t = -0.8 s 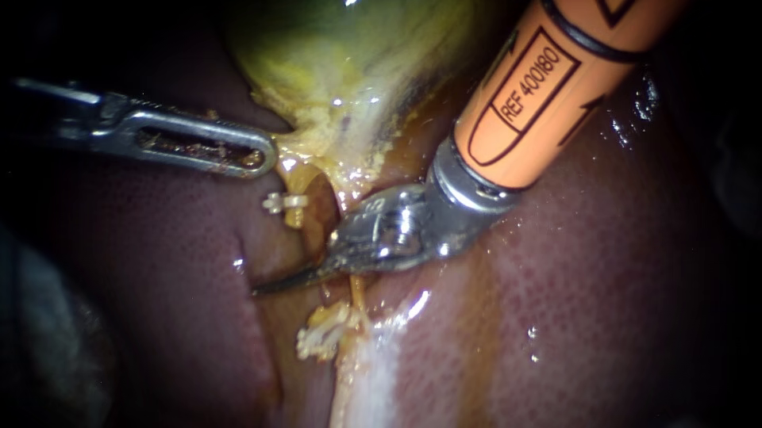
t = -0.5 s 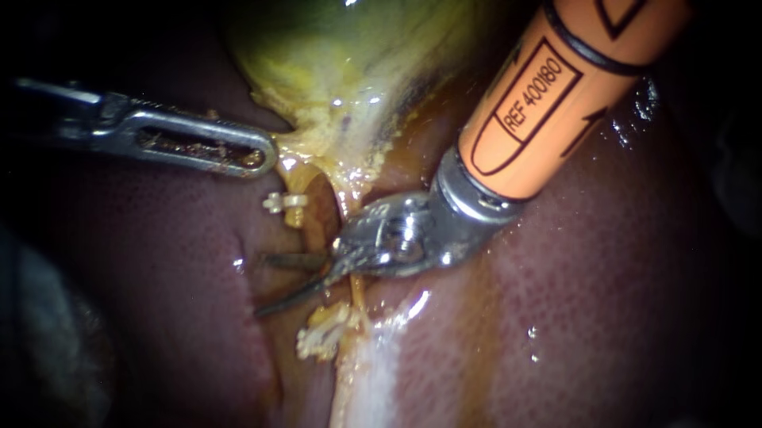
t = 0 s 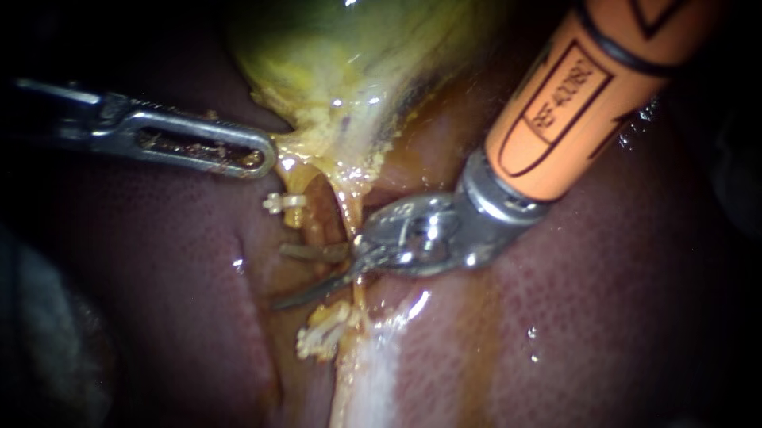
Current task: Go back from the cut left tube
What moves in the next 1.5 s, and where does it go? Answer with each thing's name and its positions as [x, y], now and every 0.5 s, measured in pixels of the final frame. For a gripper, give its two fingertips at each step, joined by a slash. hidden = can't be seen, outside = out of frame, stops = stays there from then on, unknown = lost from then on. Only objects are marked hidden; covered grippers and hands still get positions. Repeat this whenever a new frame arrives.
left gripper: [275, 156]/[272, 163] [274, 155]/[271, 162] [278, 158]/[275, 166] [295, 174]/[292, 183]
right gripper: [280, 248]/[273, 307] [380, 231]/[376, 299] [466, 214]/[465, 290] [486, 206]/[485, 279]

